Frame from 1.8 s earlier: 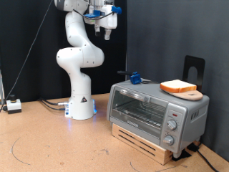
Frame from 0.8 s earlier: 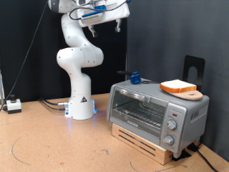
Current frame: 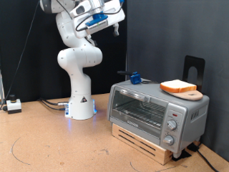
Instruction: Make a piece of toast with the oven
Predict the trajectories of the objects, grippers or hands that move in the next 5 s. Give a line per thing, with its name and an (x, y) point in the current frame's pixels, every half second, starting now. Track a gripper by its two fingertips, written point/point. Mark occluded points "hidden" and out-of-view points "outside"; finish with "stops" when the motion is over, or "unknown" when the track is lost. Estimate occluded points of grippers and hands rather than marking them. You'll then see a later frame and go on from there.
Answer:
glass oven door with gray handle: (136, 113) (136, 113) (136, 113) (136, 113) (136, 113) (136, 113) (136, 113) (136, 113) (134, 115) (133, 116) (132, 118)
gripper: (96, 45)/(115, 37) (100, 46)/(113, 34) (102, 60)/(114, 48) (108, 71)/(120, 59) (108, 71)/(120, 58) (110, 86)/(123, 76) (112, 97)/(125, 86) (111, 101)/(124, 91) (104, 105)/(119, 94) (102, 109)/(118, 99) (101, 112)/(117, 102)

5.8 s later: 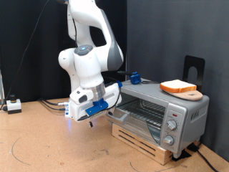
glass oven door with gray handle: (129, 121) (128, 123) (128, 122) (128, 122) (128, 123) (126, 126) (122, 136) (120, 143) stops
gripper: (92, 125)/(110, 116) (92, 128)/(110, 119) (94, 127)/(112, 117) (94, 127)/(112, 117) (95, 127)/(112, 117) (91, 129)/(109, 120) (79, 141)/(99, 133) (78, 152)/(98, 144) (71, 155)/(91, 147) (72, 141)/(90, 128) (67, 125)/(83, 110)

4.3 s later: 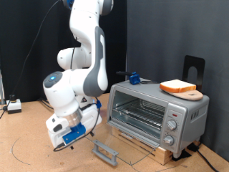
gripper: (73, 147)/(91, 136) (70, 131)/(86, 117) (62, 116)/(77, 100) (68, 107)/(80, 89) (84, 89)/(89, 71) (94, 80)/(95, 63) (109, 67)/(103, 53) (115, 62)/(107, 51) (125, 56)/(114, 49) (129, 57)/(120, 51) (130, 58)/(120, 54)

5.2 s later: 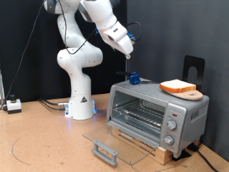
gripper: (127, 57)/(118, 51) (129, 57)/(119, 52) (130, 53)/(120, 49) (131, 58)/(123, 53) (133, 67)/(126, 61) (133, 72)/(125, 66) (138, 72)/(130, 68) (137, 74)/(129, 69) (137, 78)/(129, 72) (138, 80)/(131, 75) (139, 82)/(132, 76)

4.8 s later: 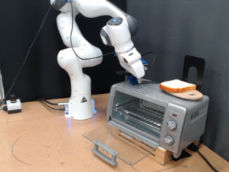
spatula with blue grip block: (135, 78) (135, 78) (136, 78) (137, 75) (137, 69) (131, 68) (117, 71) (108, 73) (112, 77) (118, 83) (125, 87)
gripper: (139, 81)/(132, 76) (138, 82)/(133, 78) (138, 81)/(134, 78) (139, 78)/(135, 75) (138, 71)/(134, 68) (132, 70)/(129, 68) (116, 74)/(115, 71) (107, 76)/(107, 72) (106, 80)/(105, 76) (112, 86)/(112, 82) (124, 90)/(123, 87)

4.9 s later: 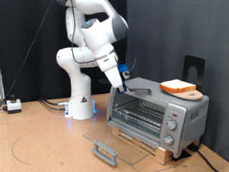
spatula with blue grip block: (123, 87) (131, 85) (139, 83) (143, 82) (145, 82) (147, 83) (150, 82) (153, 85) (159, 88) (164, 85) (166, 84)
slice of bread: (178, 86) (179, 85) (181, 84) (181, 83) (181, 84) (180, 85) (180, 86) (182, 87) (186, 88) (189, 86) (190, 83)
gripper: (122, 90)/(121, 86) (132, 91)/(131, 88) (139, 87)/(137, 83) (142, 84)/(140, 80) (144, 84)/(142, 81) (145, 85)/(144, 81) (148, 84)/(146, 81) (150, 86)/(149, 82) (157, 89)/(155, 86) (163, 87)/(161, 84) (168, 85)/(165, 83)

